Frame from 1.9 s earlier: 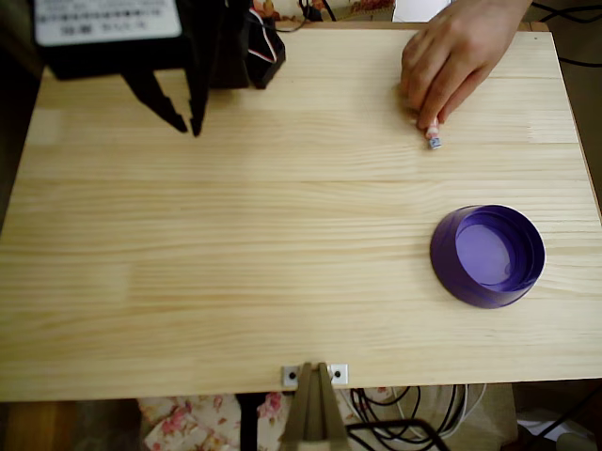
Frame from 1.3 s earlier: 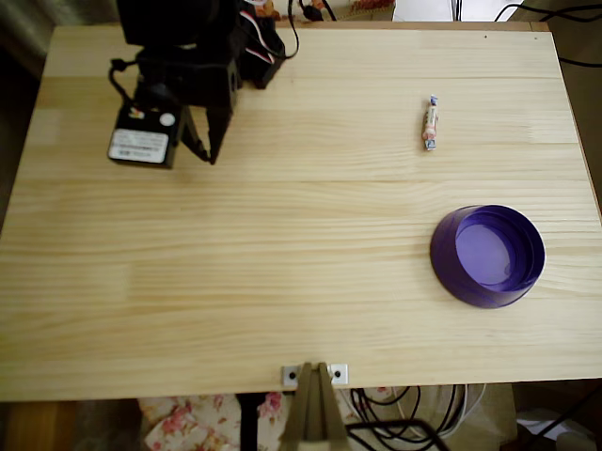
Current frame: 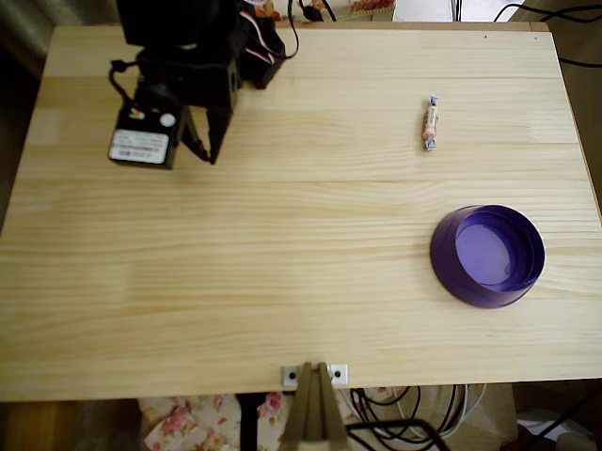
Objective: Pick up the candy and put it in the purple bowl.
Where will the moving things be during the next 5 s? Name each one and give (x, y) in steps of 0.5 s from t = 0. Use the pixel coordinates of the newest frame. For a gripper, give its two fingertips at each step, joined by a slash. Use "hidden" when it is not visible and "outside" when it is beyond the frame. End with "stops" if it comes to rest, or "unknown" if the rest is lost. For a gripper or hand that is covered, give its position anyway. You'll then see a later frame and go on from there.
gripper: (211, 163)/(211, 163) (211, 163)/(211, 163) (209, 162)/(209, 162) (209, 162)/(209, 162) (193, 140)/(193, 140) (235, 103)/(235, 103) (292, 107)/(292, 107) (352, 91)/(342, 94) (388, 94)/(379, 97) (399, 95)/(390, 97) (397, 103)/(389, 103)

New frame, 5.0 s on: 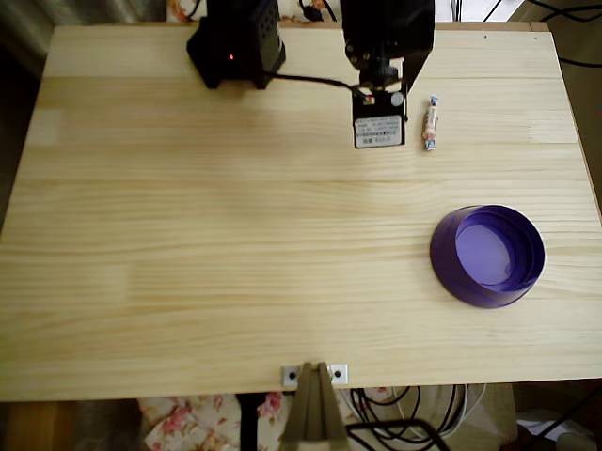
wrapped candy: (431, 122) (431, 122) (431, 122) (431, 122) (431, 122) (431, 122) (431, 122) (431, 122) (433, 123) (448, 136) (472, 158)
gripper: (397, 103)/(389, 103) (411, 98)/(401, 98) (428, 98)/(413, 98) (443, 104)/(411, 103) (450, 109)/(418, 109) (452, 114)/(420, 115) (454, 123)/(423, 123) (450, 128)/(421, 127) (451, 130)/(442, 129) (452, 129)/(442, 130) (473, 131)/(462, 134)

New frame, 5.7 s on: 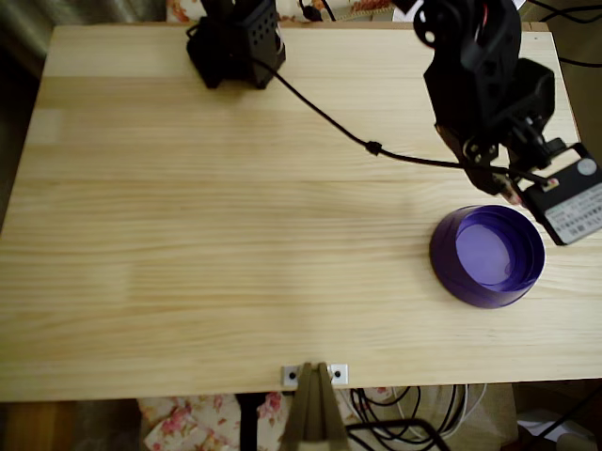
wrapped candy: (506, 189) (515, 233) (499, 256) (495, 255) (490, 254) stops
gripper: (515, 188)/(504, 194) (527, 233)/(515, 239) (518, 256)/(505, 261) (519, 255)/(502, 262) (520, 253)/(492, 265) (521, 220)/(521, 220) (405, 196)/(405, 196) (261, 174)/(261, 174) (225, 160)/(224, 160) (234, 181)/(234, 181) (233, 182)/(233, 182)

